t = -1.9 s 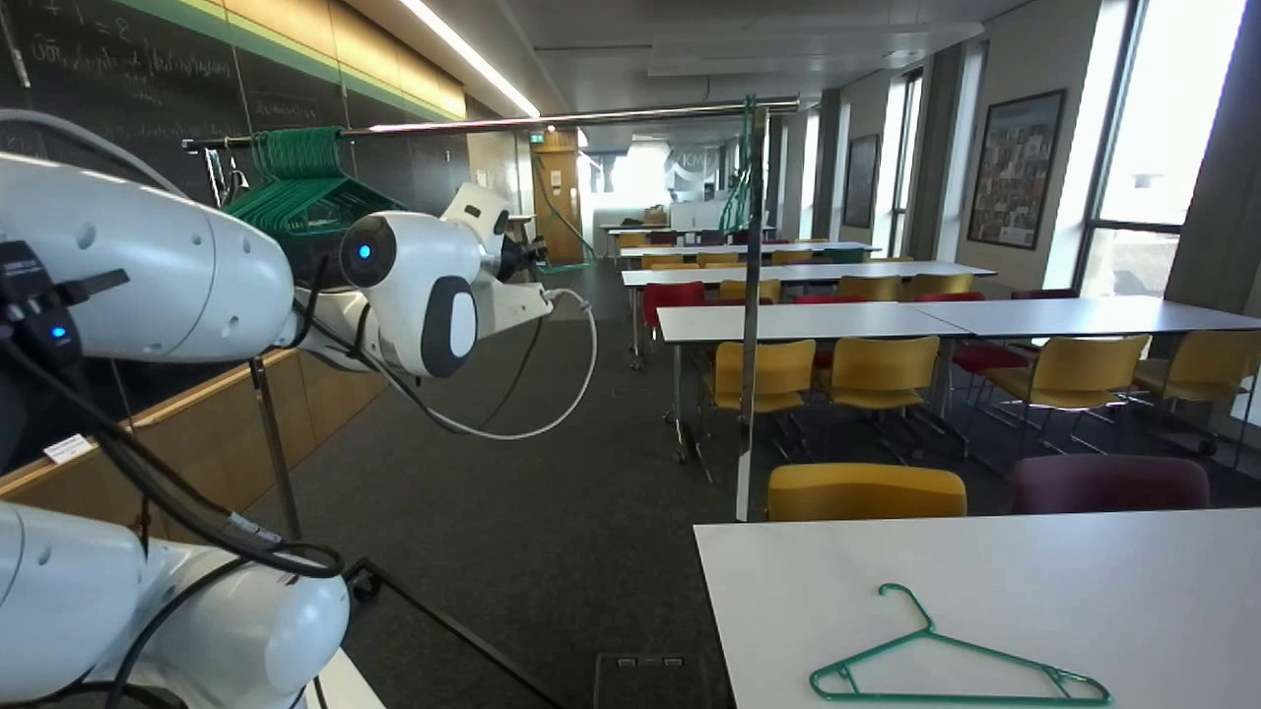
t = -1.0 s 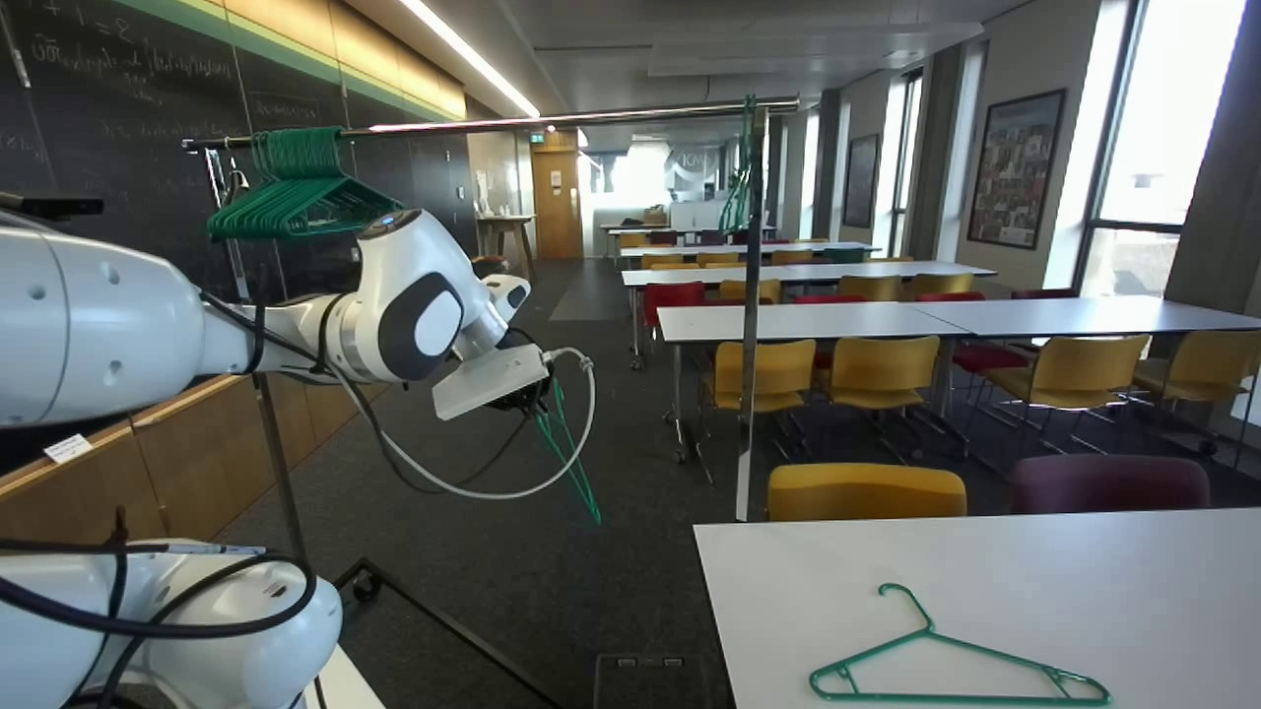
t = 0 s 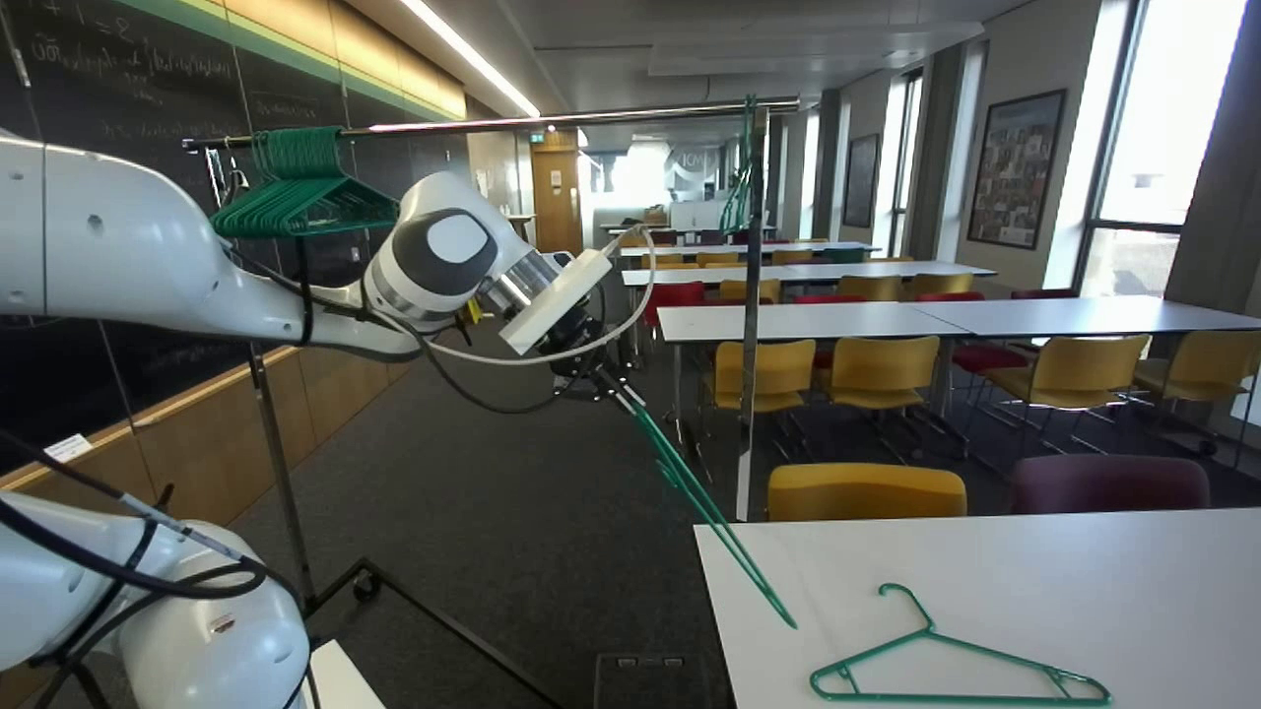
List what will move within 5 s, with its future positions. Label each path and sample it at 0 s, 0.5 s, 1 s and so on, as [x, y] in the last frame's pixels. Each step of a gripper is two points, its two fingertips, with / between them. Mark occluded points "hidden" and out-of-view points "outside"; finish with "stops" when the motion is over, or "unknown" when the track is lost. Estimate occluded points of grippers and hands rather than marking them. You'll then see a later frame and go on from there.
green plastic hanger: [703, 500] [805, 493] [876, 469] [866, 427] [861, 505] [847, 532] [843, 537] [843, 538] [845, 538] [871, 515] [902, 542]
gripper: [643, 406]/[638, 410] [728, 406]/[725, 411] [758, 395]/[758, 400] [750, 391]/[751, 396] [747, 440]/[746, 446] [738, 456]/[735, 461] [735, 460]/[732, 465] [735, 460]/[732, 465] [735, 460]/[732, 465] [758, 450]/[756, 455] [799, 488]/[797, 492]

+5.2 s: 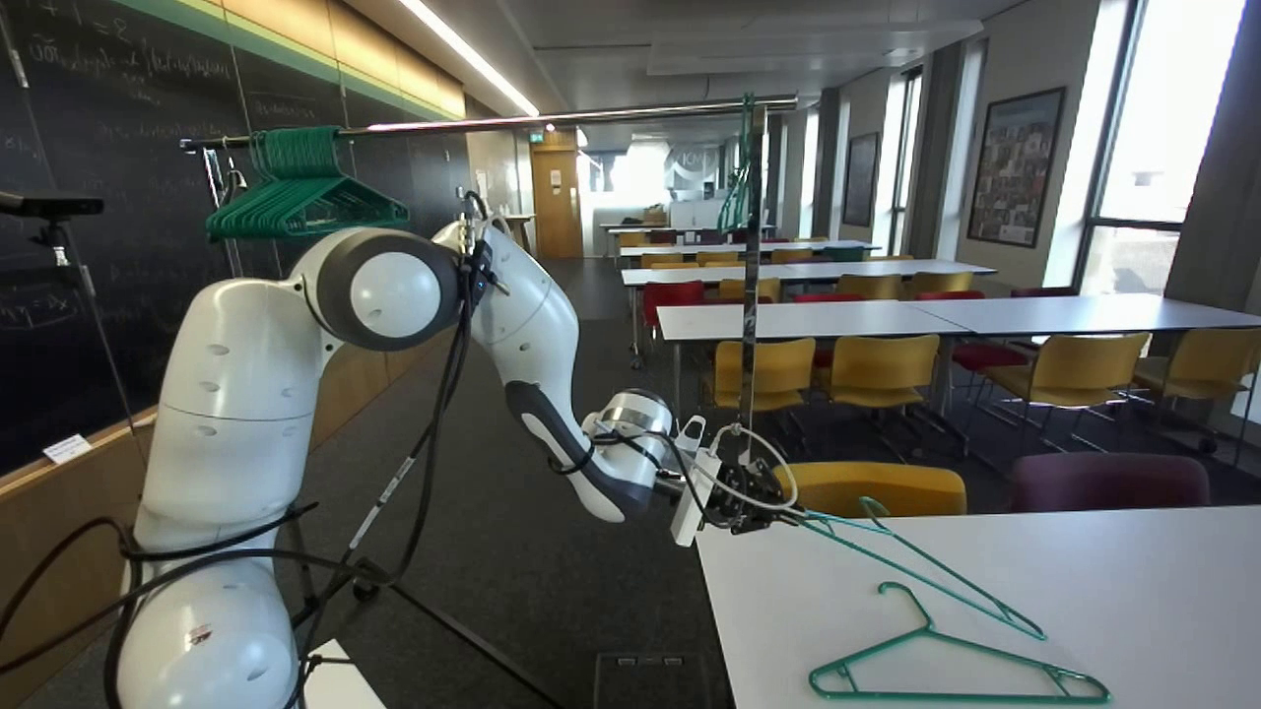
green plastic hanger: [912, 565] [913, 584] [915, 603] [922, 617] [918, 621] [909, 624] [896, 628] stops
gripper: [804, 513]/[802, 517] [801, 537]/[799, 541] [805, 561]/[803, 565] [810, 582]/[808, 587] [814, 590]/[801, 619] [812, 587]/[787, 636] [797, 583]/[754, 614] [727, 625]/[671, 637] [690, 562]/[636, 564] [704, 464]/[654, 474] [704, 390]/[659, 408]

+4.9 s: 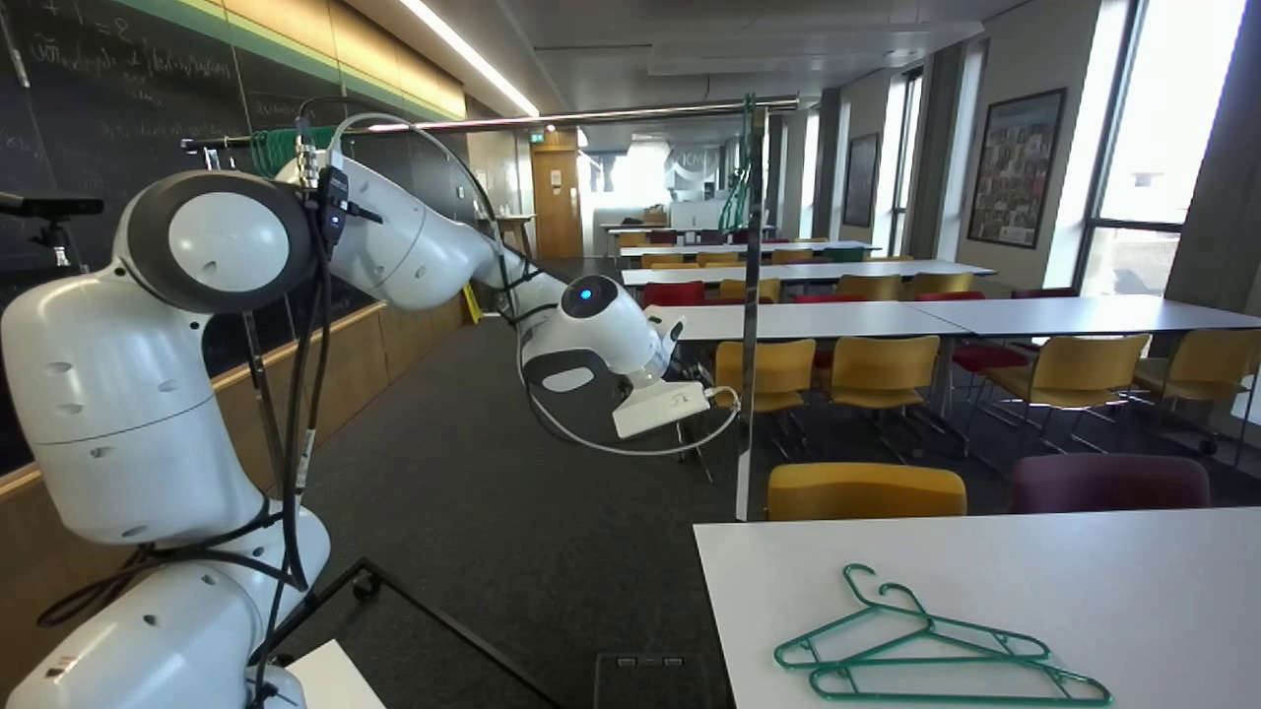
gripper: [705, 401]/[660, 417] [708, 329]/[662, 346] [713, 336]/[666, 353] [705, 317]/[657, 330] [706, 295]/[657, 299] [709, 284]/[659, 291] [715, 269]/[666, 279] [723, 224]/[674, 240] [728, 229]/[680, 242] stops

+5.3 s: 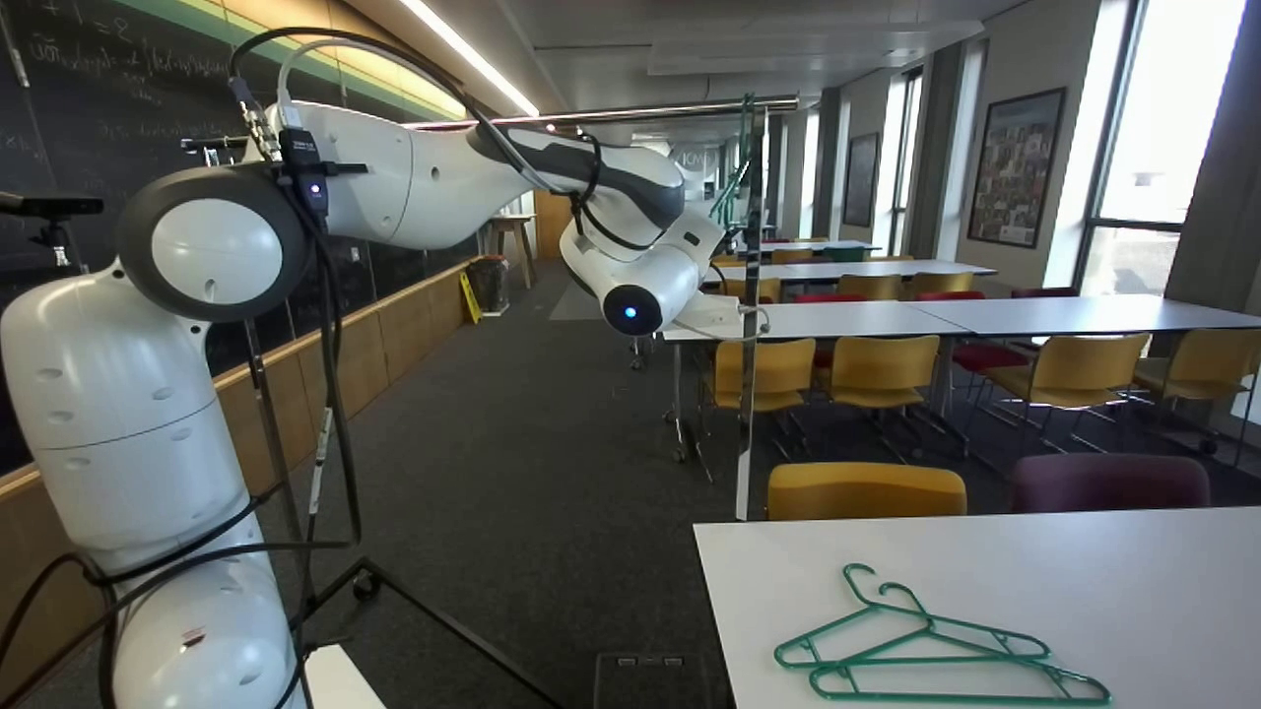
gripper: [730, 236]/[682, 245] [717, 250]/[669, 258] [707, 236]/[658, 245] [704, 232]/[655, 242] [718, 246]/[668, 254] [721, 239]/[671, 248] [722, 230]/[672, 240] [723, 229]/[673, 239] [725, 221]/[675, 231] [728, 224]/[677, 234] [730, 234]/[683, 243]

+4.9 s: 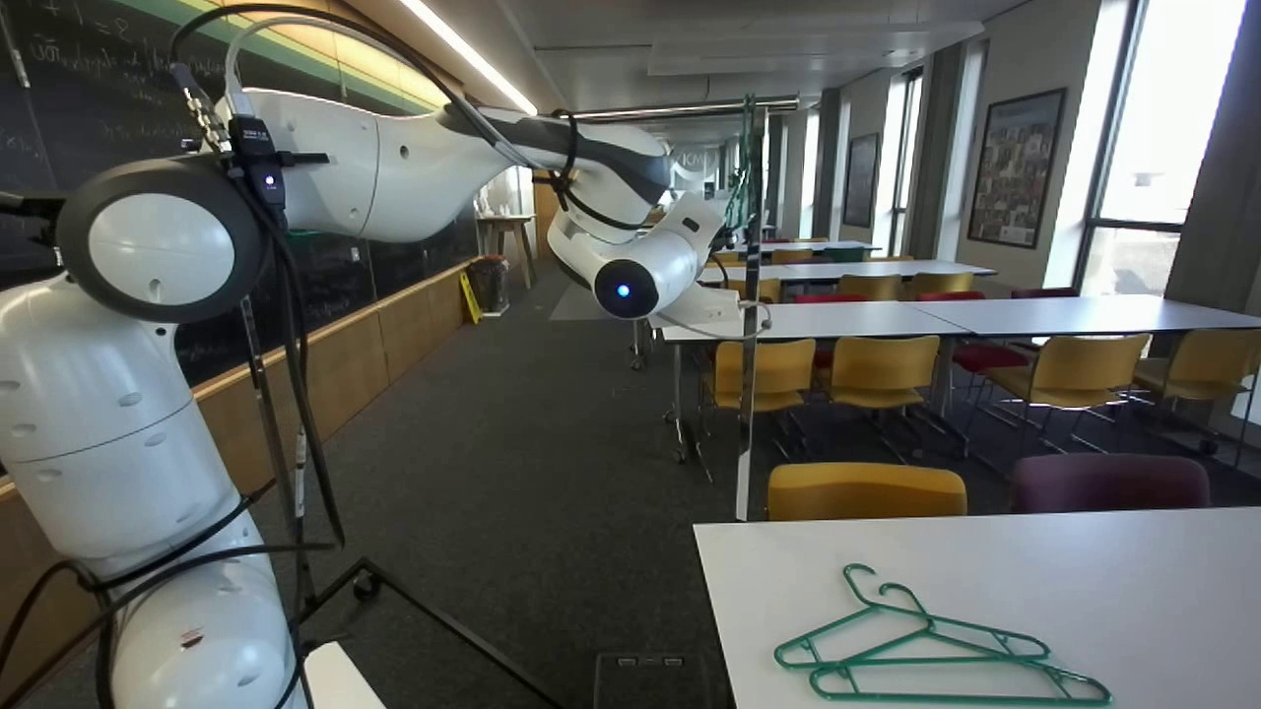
green plastic hanger: [741, 187] [735, 183] [730, 176] [723, 168] [700, 154] [689, 199] [701, 308] [724, 439] [788, 496] [885, 484] [977, 454]
gripper: [731, 234]/[682, 244] [719, 235]/[696, 239] [710, 236]/[705, 237] [706, 229]/[701, 230] [688, 197]/[683, 198] [677, 246]/[672, 248] [684, 333]/[679, 335] [704, 431]/[699, 434] [754, 490]/[749, 493] [827, 439]/[823, 444] [931, 408]/[928, 414]

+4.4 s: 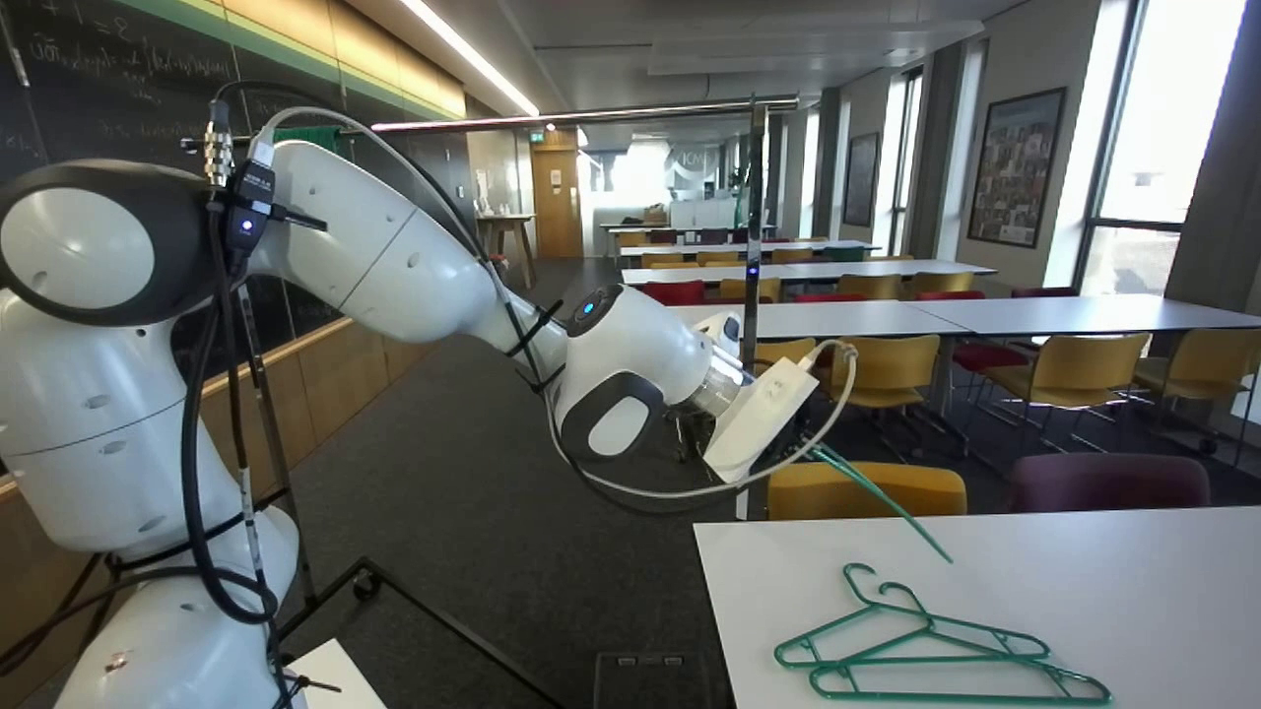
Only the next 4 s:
green plastic hanger: [867, 490] [958, 460] [1050, 430] [1018, 467] [949, 524] [925, 558] [934, 555] [921, 600] [920, 603]
gripper: [815, 448]/[811, 453] [904, 420]/[901, 426] [992, 368]/[990, 375] [926, 442]/[924, 447] [874, 486]/[872, 491] [851, 545]/[848, 550] [853, 562]/[847, 569] [849, 587]/[818, 615] [826, 572]/[778, 598]

